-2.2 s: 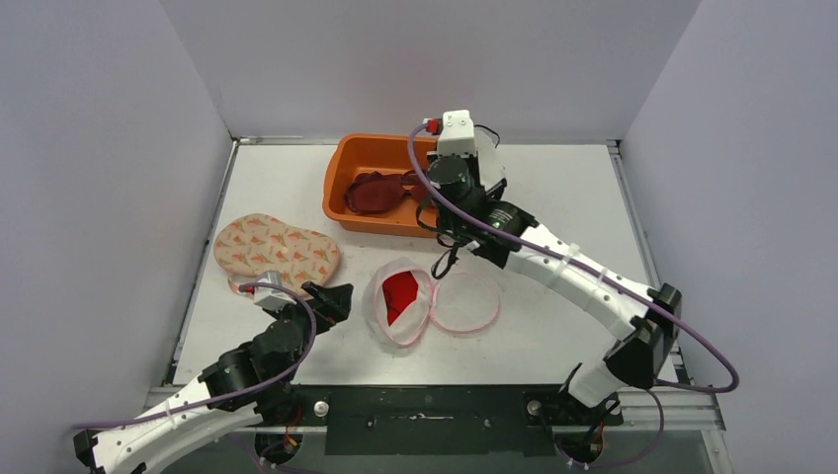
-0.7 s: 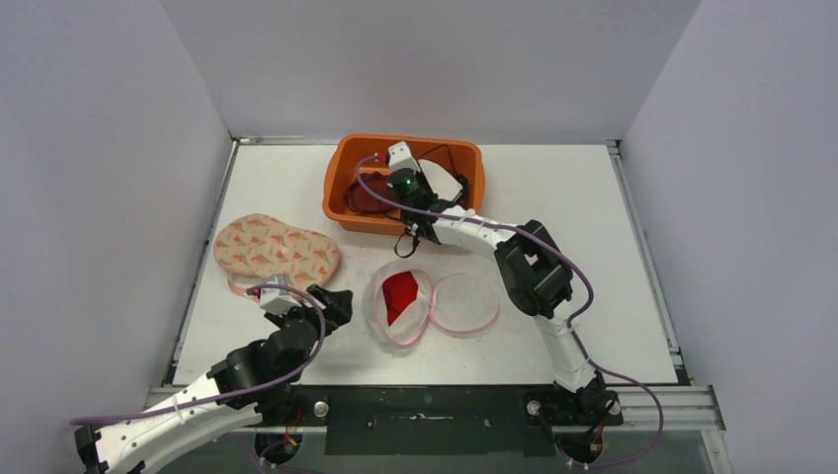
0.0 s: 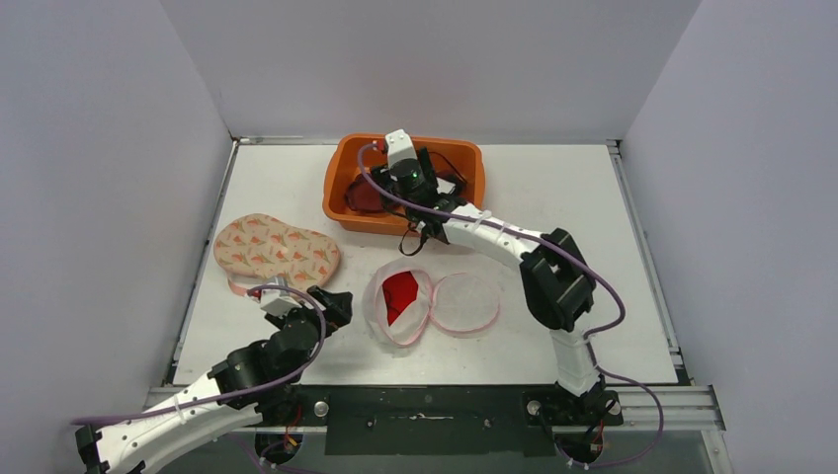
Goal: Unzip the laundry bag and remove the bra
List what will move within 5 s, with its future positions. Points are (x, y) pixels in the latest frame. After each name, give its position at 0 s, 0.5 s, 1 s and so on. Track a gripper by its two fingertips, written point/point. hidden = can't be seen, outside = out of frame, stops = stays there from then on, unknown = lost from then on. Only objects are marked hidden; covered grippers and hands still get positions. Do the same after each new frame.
white bra with black straps: (440, 183) (429, 189) (421, 194) (426, 192) stops
red bra: (399, 295) (399, 295) (399, 295) (399, 295) (399, 295) (399, 295) (397, 295) (405, 290) (420, 302) (425, 310) (422, 309)
white mesh laundry bag with pink trim: (431, 302) (431, 302) (431, 302) (431, 302) (431, 302) (431, 302) (428, 302) (426, 293) (436, 304) (444, 313) (449, 310)
robot's left gripper: (318, 308)/(348, 293) (334, 308)/(367, 298) (345, 308)/(376, 301) (342, 298)/(377, 295) (352, 290)/(389, 295) (358, 290)/(391, 296) (370, 293)/(376, 293) (372, 284)/(373, 284) (381, 305)/(383, 306) (387, 306)/(389, 306) (396, 298)/(398, 298)
robot's right gripper: (390, 182)/(419, 170) (430, 170)/(437, 170) (416, 203)/(425, 202) (402, 163)/(434, 158) (443, 269)/(471, 262) (434, 310)/(459, 304) (410, 301)/(434, 296) (435, 282)/(440, 281) (467, 304)/(474, 302) (433, 305)/(451, 297) (407, 319)/(426, 307)

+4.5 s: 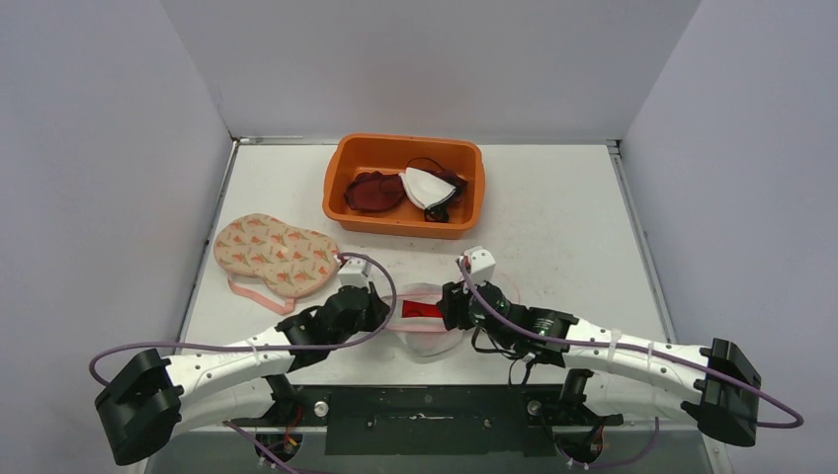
robot's right gripper: (438, 304)/(458, 296) (407, 319)/(426, 307) (413, 334)/(428, 322) (411, 310)/(433, 299) (403, 307)/(424, 299) (409, 305)/(431, 298) (408, 303)/(430, 296) (399, 314)/(429, 303) (388, 305)/(420, 297) (401, 301)/(415, 297) (413, 309)/(419, 307)

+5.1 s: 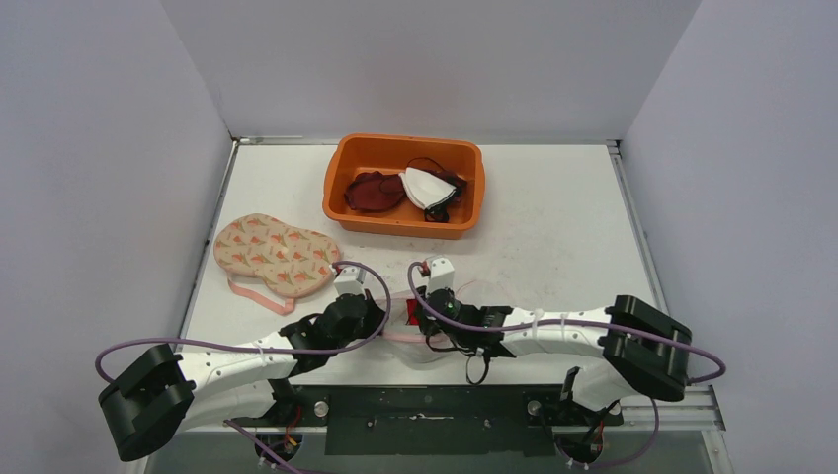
red bra: (420, 313) (424, 310) (415, 312) (416, 311) (417, 312) (418, 312) (421, 313) (424, 310) (433, 292) (439, 272) (445, 245)
robot's left gripper: (385, 313)/(387, 313) (389, 313)/(390, 313) (399, 315)/(400, 315) (401, 316)/(403, 316) (403, 316)/(404, 316) (403, 313)/(404, 313) (406, 304)/(408, 304) (406, 302)/(408, 302) (407, 299)/(408, 299) (410, 290)/(411, 290) (403, 293)/(405, 293)
robot's right gripper: (415, 311)/(420, 310) (422, 306)/(426, 305) (410, 313)/(427, 307) (401, 322)/(428, 309) (406, 321)/(426, 311) (416, 318)/(421, 315) (418, 333)/(421, 328) (423, 323)/(427, 319) (439, 295)/(444, 292) (437, 269)/(442, 266) (439, 262)/(444, 260)

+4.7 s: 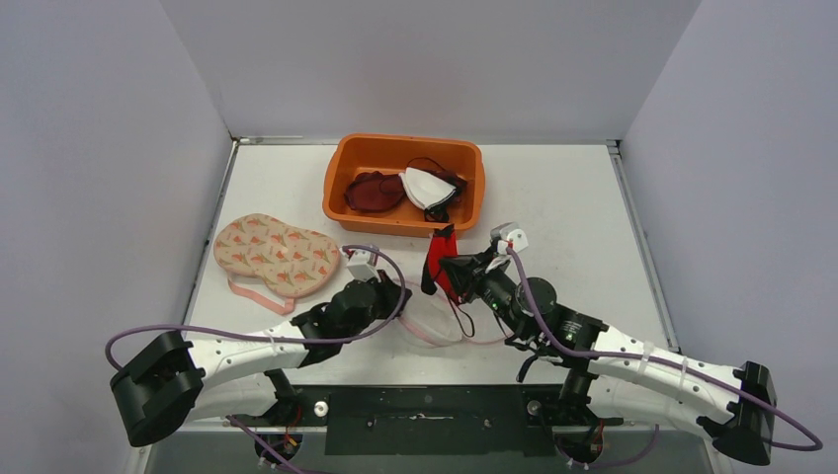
red bra: (441, 262) (449, 228) (457, 195) (435, 154) (399, 146) (393, 152) (387, 174) (378, 184) (374, 192) (371, 197) (367, 199)
robot's left gripper: (408, 290)/(410, 290) (394, 294)/(400, 293) (373, 297)/(397, 294) (335, 297)/(361, 289) (315, 300)/(342, 290) (311, 302)/(338, 291) (310, 305)/(336, 294) (308, 307)/(334, 296) (307, 309)/(332, 297) (308, 309)/(333, 297) (313, 306)/(341, 296)
robot's right gripper: (440, 259)/(445, 256) (441, 247)/(447, 244) (449, 197)/(455, 195) (412, 140)/(418, 139) (382, 150)/(387, 147) (378, 154)/(383, 151) (372, 180)/(376, 177) (361, 190)/(365, 187) (353, 199)/(362, 191) (338, 197)/(361, 177) (344, 148)/(351, 144)

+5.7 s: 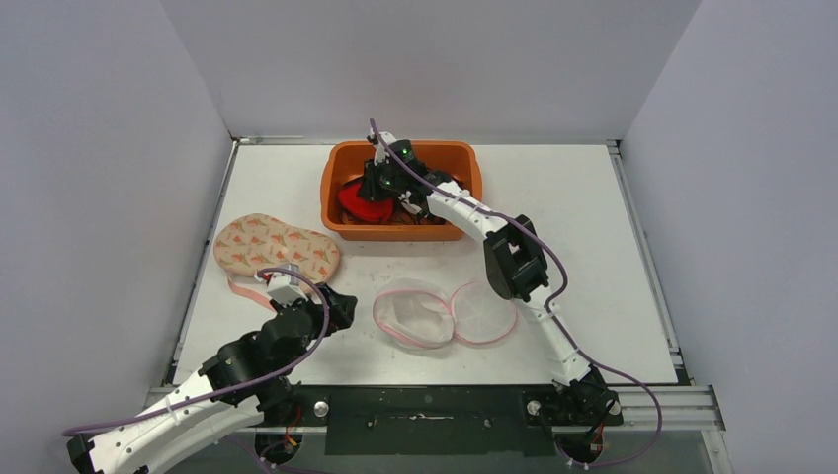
white mesh laundry bag with pink trim: (444, 314) (444, 314) (444, 314) (444, 314) (444, 314) (444, 314) (444, 314) (444, 314) (441, 314) (440, 310) (450, 269)
robot's left gripper: (324, 305)/(353, 297) (326, 303)/(355, 296) (326, 303)/(355, 296) (327, 303)/(359, 297) (352, 274)/(390, 276) (345, 287)/(382, 287) (359, 297)/(390, 298) (367, 295)/(388, 295) (372, 297)/(384, 297) (377, 301)/(379, 301) (391, 258)/(392, 258)
robot's right gripper: (358, 194)/(363, 193) (364, 197)/(370, 195) (366, 201)/(373, 199) (351, 151)/(375, 143) (419, 245)/(452, 230) (493, 272)/(529, 276) (492, 299)/(526, 309) (492, 309)/(521, 321) (489, 312)/(515, 326) (498, 313)/(502, 314) (513, 225)/(518, 225)

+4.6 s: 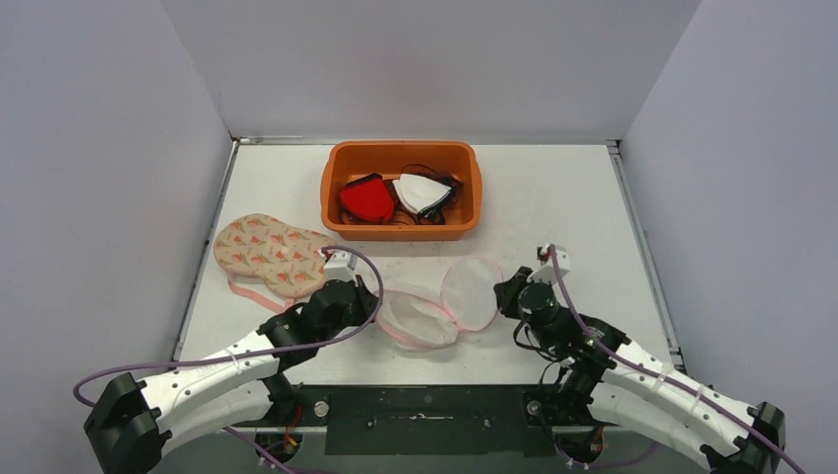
white mesh laundry bag with pink trim: (440, 308) (453, 256) (457, 249) (453, 254) (448, 271) (449, 289) (449, 288) (447, 289) (444, 291) (443, 295) (455, 298)
robot's left gripper: (378, 299)/(380, 299) (392, 266)/(393, 266) (399, 261)/(401, 261) (400, 266)/(401, 265) (396, 284)/(398, 284) (389, 298)/(404, 293) (406, 258)/(427, 237) (439, 256)/(466, 230) (439, 253)/(467, 225) (456, 245)/(470, 232) (458, 246)/(460, 245)
robot's right gripper: (497, 287)/(501, 287) (515, 233)/(520, 233) (520, 214)/(526, 214) (514, 213)/(519, 213) (502, 229)/(508, 228) (499, 258)/(505, 257) (501, 258)/(506, 257) (496, 258)/(501, 257) (491, 260)/(496, 259) (485, 263)/(490, 262) (464, 275)/(506, 263)

